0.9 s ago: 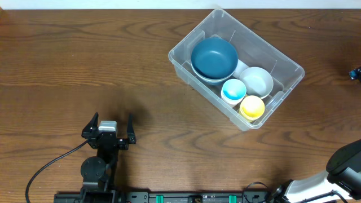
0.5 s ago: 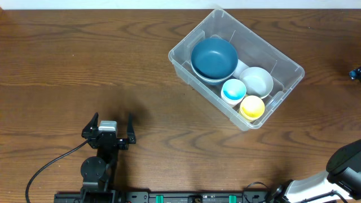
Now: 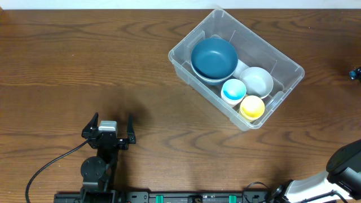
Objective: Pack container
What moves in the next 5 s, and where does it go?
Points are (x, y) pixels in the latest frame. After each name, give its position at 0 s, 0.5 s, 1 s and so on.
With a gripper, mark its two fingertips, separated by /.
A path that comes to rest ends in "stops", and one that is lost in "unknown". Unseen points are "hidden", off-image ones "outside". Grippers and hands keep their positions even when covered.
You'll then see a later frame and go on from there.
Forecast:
robot's right gripper: (356, 81)/outside (356, 81)/outside (342, 63)/outside (318, 58)/(348, 79) (301, 84)/(329, 97) (280, 101)/(309, 107) (272, 109)/(302, 113) (270, 111)/(301, 114) stops

